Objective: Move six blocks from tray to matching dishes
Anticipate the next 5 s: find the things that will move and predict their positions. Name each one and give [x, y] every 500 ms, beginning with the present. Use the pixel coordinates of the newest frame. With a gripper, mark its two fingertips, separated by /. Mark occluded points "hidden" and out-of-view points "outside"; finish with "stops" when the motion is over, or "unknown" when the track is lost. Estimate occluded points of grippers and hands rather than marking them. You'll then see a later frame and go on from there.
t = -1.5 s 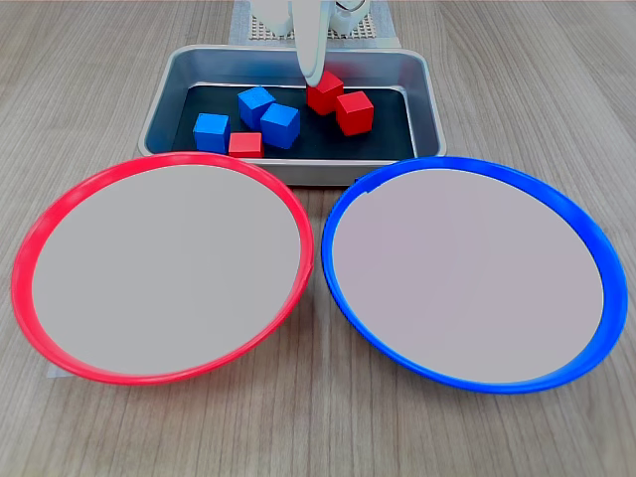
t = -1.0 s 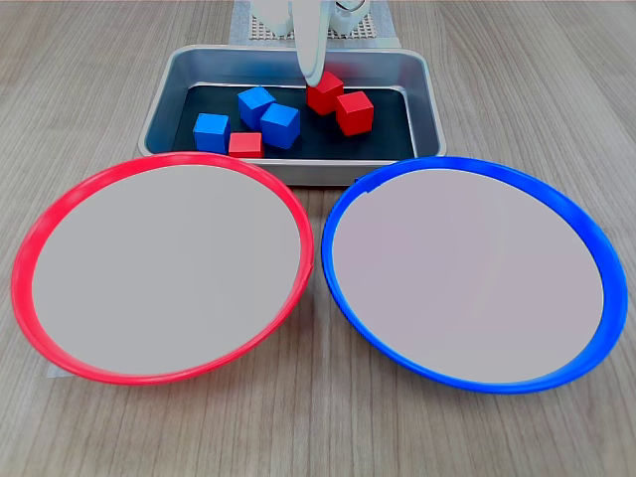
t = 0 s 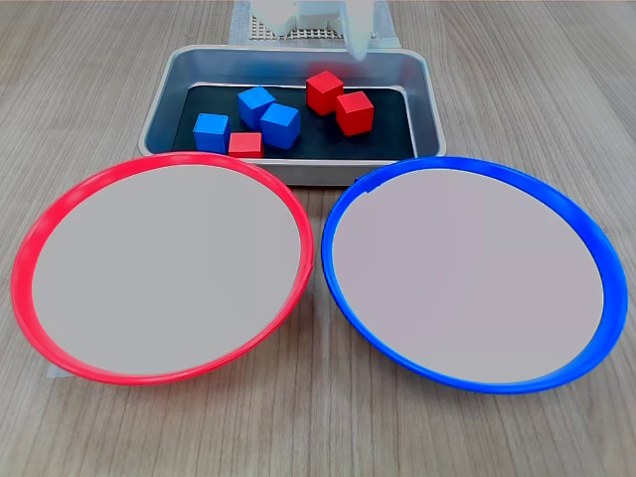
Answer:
red cube: [355, 113] [337, 106] [320, 100] [268, 156] [167, 308] [176, 276] stops
red cube: [324, 92] hidden hidden hidden [313, 90] [313, 90] [313, 90] [304, 94] [210, 242] [168, 309] [168, 309]
white robot gripper: [353, 52]/[359, 61] [333, 63]/[342, 82] [314, 75]/[324, 103] [272, 110]/[280, 147] [197, 181]/[196, 225] [281, 68]/[304, 81] [290, 81]/[334, 97] [281, 84]/[301, 103] [223, 185]/[212, 213] [242, 109]/[254, 121] [247, 108]/[289, 123]

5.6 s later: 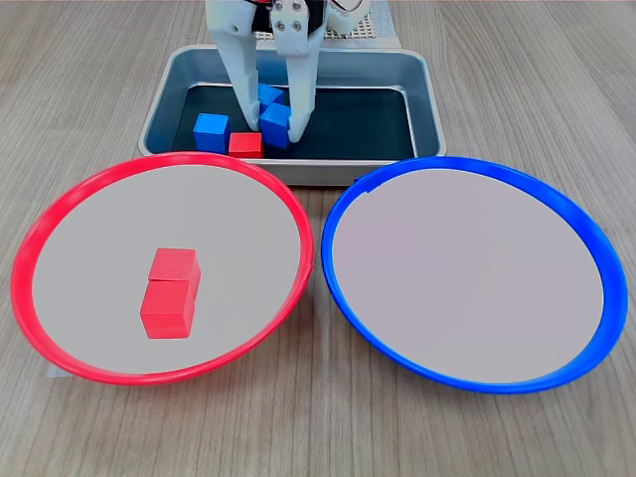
red cube: [245, 150] [245, 150] [245, 150] [245, 150] [245, 150] [245, 150] [245, 150] [245, 150] [245, 150] [245, 149] [248, 125]
blue cube: [278, 126] [345, 207] [412, 289] [440, 317] [440, 317] [440, 317] [439, 318] [432, 321] stops
blue cube: [265, 103] [263, 101] [260, 99] [259, 98] [259, 98] [328, 106] [473, 154] [485, 291] stops
white robot gripper: [254, 130]/[294, 141] [310, 146]/[345, 157] [366, 162]/[397, 173] [303, 106]/[327, 121] [239, 76]/[276, 95] [305, 99]/[341, 121] [441, 119]/[475, 152] [382, 158]/[419, 178] [251, 99]/[270, 124] [244, 126]/[263, 156] [241, 114]/[250, 139]

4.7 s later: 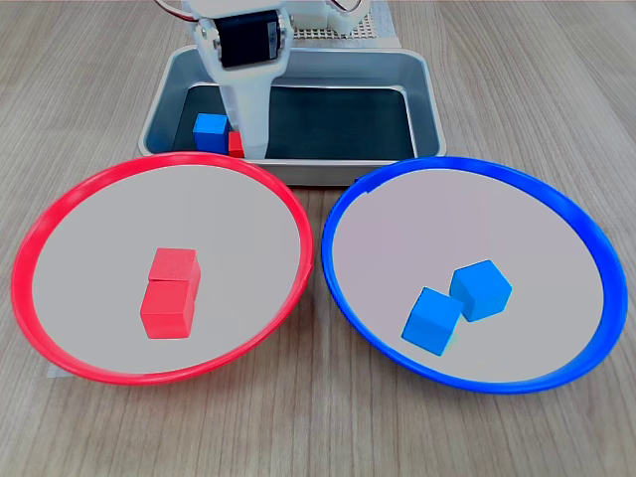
red cube: [175, 274] [175, 274] [168, 273] [162, 272] stops
red cube: [244, 149] [250, 108] [228, 202] [211, 276] stops
blue cube: [481, 290] [481, 290] [481, 290] [481, 290] [481, 290] [481, 290] [481, 290] [477, 294] [471, 299] stops
blue cube: [212, 134] [208, 135] [208, 135] [209, 135] [216, 135] [223, 134] [425, 103] [471, 151] [467, 220] [464, 261] [464, 261]
white robot gripper: [240, 135]/[255, 163] [241, 99]/[246, 123] [204, 102]/[198, 116] [178, 106]/[164, 114] [196, 116]/[186, 132] [215, 125]/[208, 149] [417, 102]/[403, 128] [414, 93]/[403, 114] [348, 90]/[344, 104] [306, 85]/[307, 95] [303, 78]/[306, 87]

